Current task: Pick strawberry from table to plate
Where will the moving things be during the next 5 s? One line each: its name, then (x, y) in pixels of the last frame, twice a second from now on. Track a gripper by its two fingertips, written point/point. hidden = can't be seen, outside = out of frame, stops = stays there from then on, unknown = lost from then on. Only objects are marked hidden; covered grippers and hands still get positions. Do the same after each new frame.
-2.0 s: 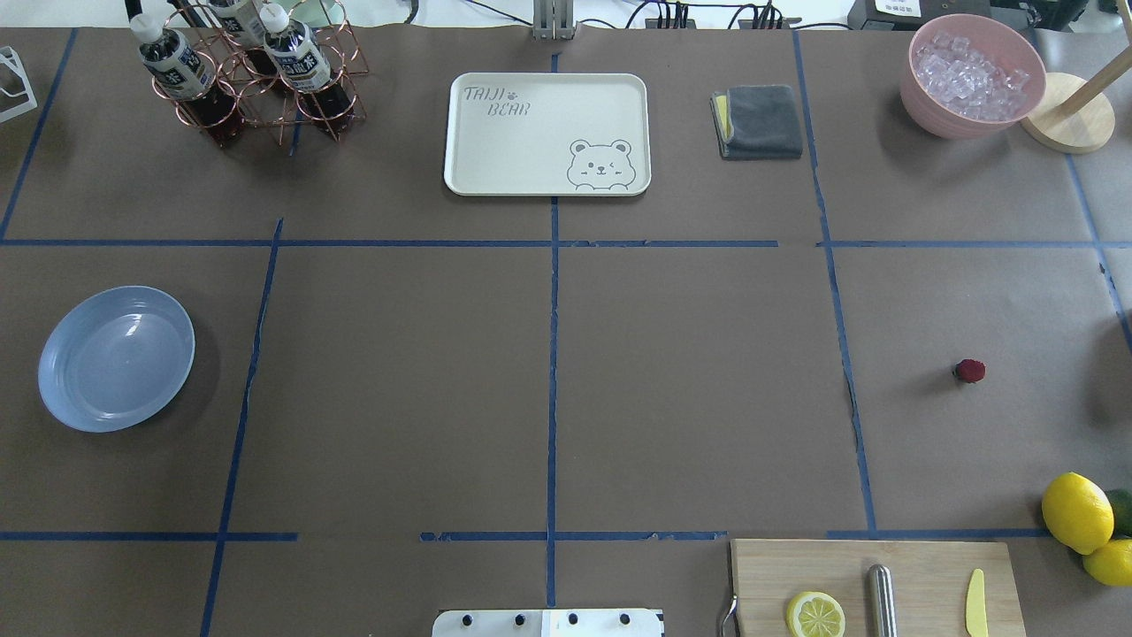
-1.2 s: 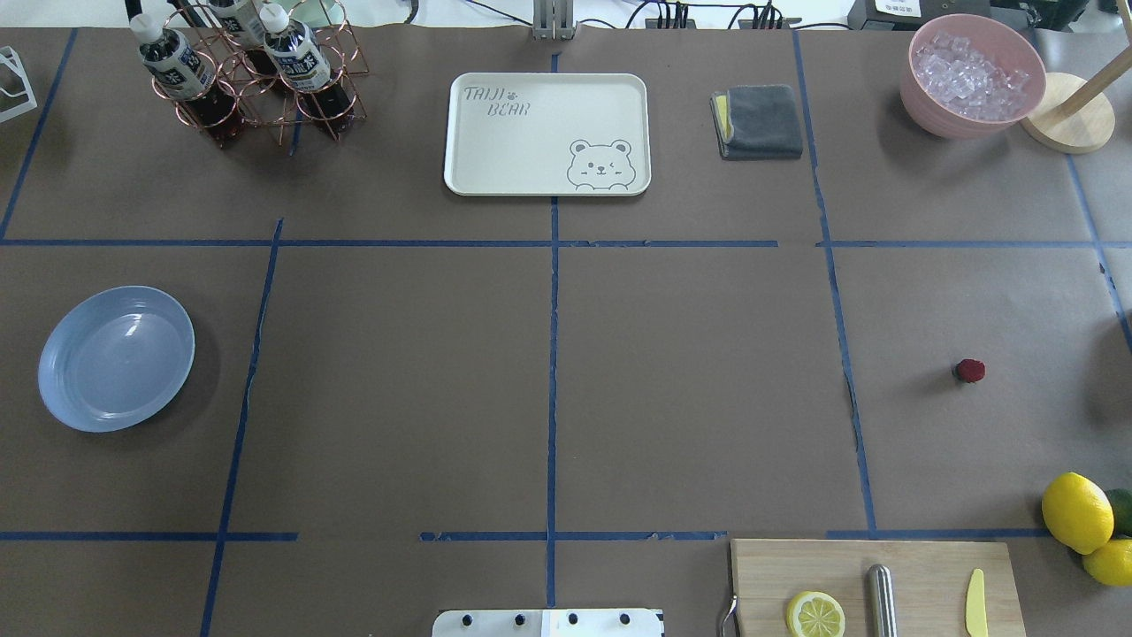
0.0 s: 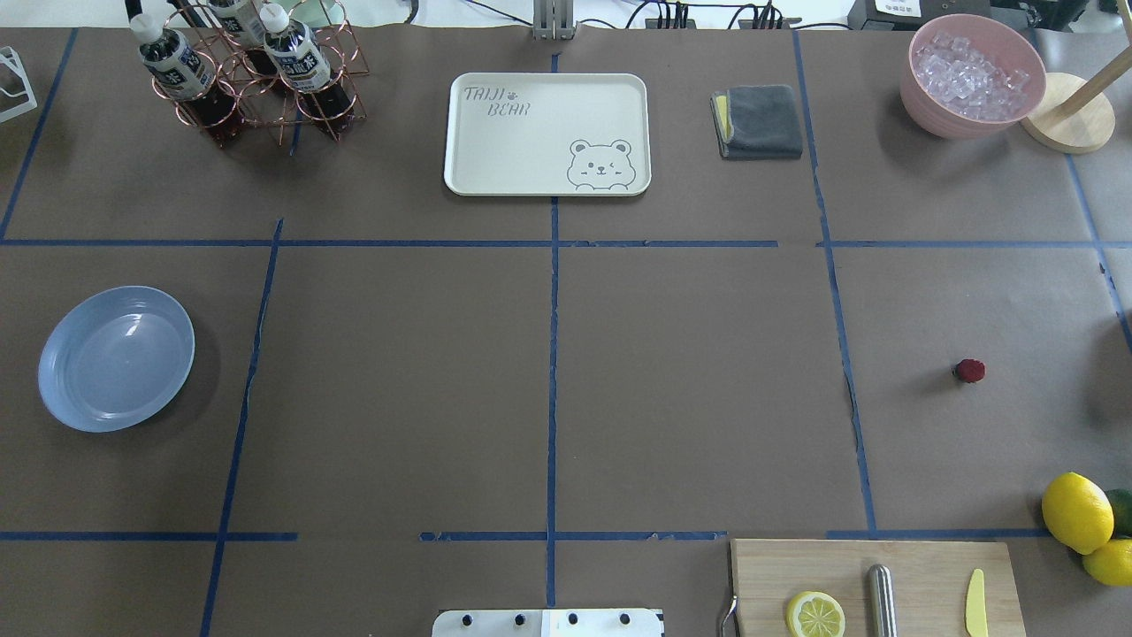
blue plate: (117, 357) (117, 357) (117, 357) (117, 357) (117, 357) (117, 357) (117, 357) (162, 350) (274, 304) (489, 359) (555, 385)
robot's left gripper: outside outside outside outside/(46, 307) (33, 299)/(84, 314) (55, 319)/(101, 335) (69, 330)/(96, 339) (104, 324)/(107, 326) (203, 291)/(206, 291) (436, 352)/(439, 352) (488, 381)/(491, 381)
robot's right gripper: outside outside outside outside outside (1130, 300)/outside (1125, 302)/outside (1125, 303)/outside (1121, 304)/outside stops

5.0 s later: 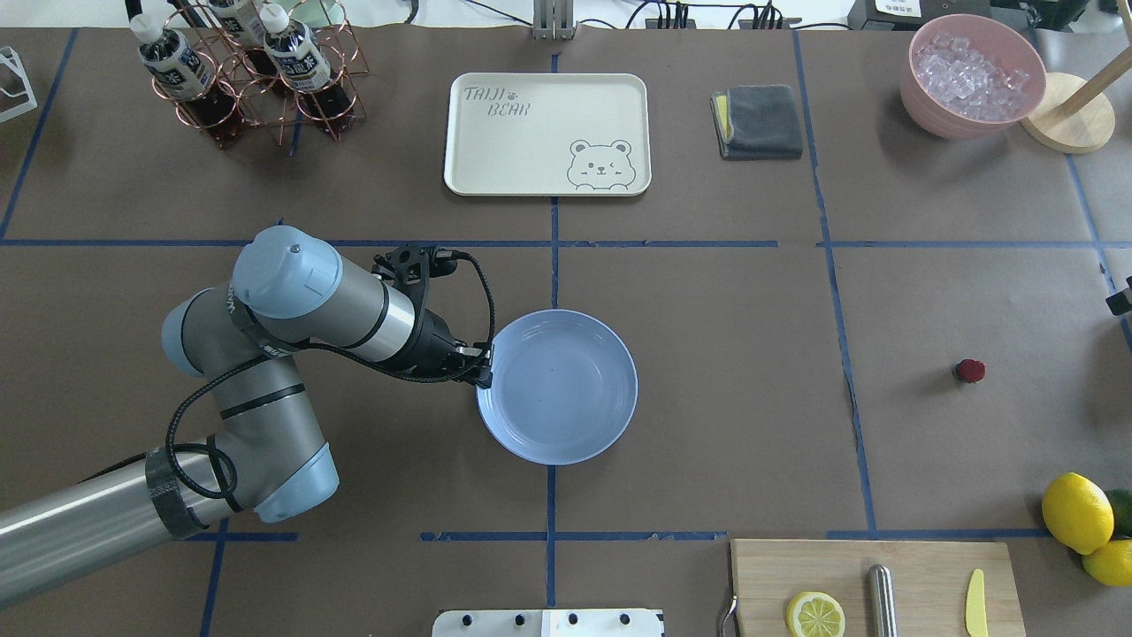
red strawberry: (969, 370) (969, 370) (969, 370) (969, 370) (969, 370) (969, 370) hidden hidden hidden hidden (805, 366)
robot's left gripper: (487, 381)/(490, 381) (485, 381)/(488, 381) (483, 377)/(493, 377) (471, 370)/(517, 369) (472, 367)/(519, 364) (470, 365)/(517, 362) (470, 364)/(517, 361) (470, 365)/(517, 361) (470, 365)/(517, 361) (472, 358)/(519, 355) (438, 323)/(486, 317)
robot's right gripper: (1116, 306)/outside (1114, 308)/outside (1099, 312)/outside (1035, 325)/(1090, 319) (948, 355)/(1008, 356) (935, 368)/(994, 368) (943, 374)/(995, 374) (950, 376)/(977, 376) (945, 371)/(966, 370) (871, 356)/(891, 359) (696, 376)/(717, 383)

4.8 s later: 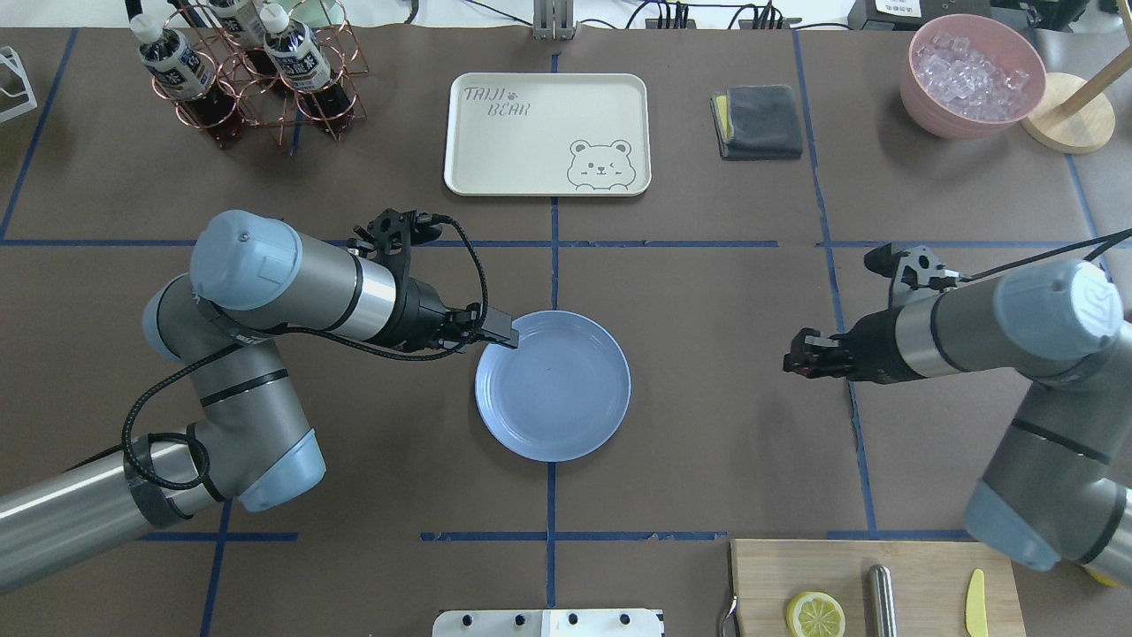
red strawberry: (805, 366) hidden hidden hidden hidden hidden hidden (559, 377) stops
robot's left gripper: (467, 344)/(515, 340) (379, 291)/(425, 285) (235, 249)/(276, 253) (215, 250)/(256, 255) (215, 251)/(257, 256) (216, 252)/(258, 257) (214, 252)/(257, 257) (162, 243)/(205, 254) outside/(15, 239) outside outside
robot's right gripper: (788, 364)/(808, 369) (608, 388)/(630, 397) (536, 384)/(558, 395) (544, 376)/(565, 387) (546, 376)/(567, 387) (544, 376)/(565, 387) (525, 360)/(585, 390) (662, 300)/(726, 331) (912, 244)/(981, 255) (1124, 236)/outside outside

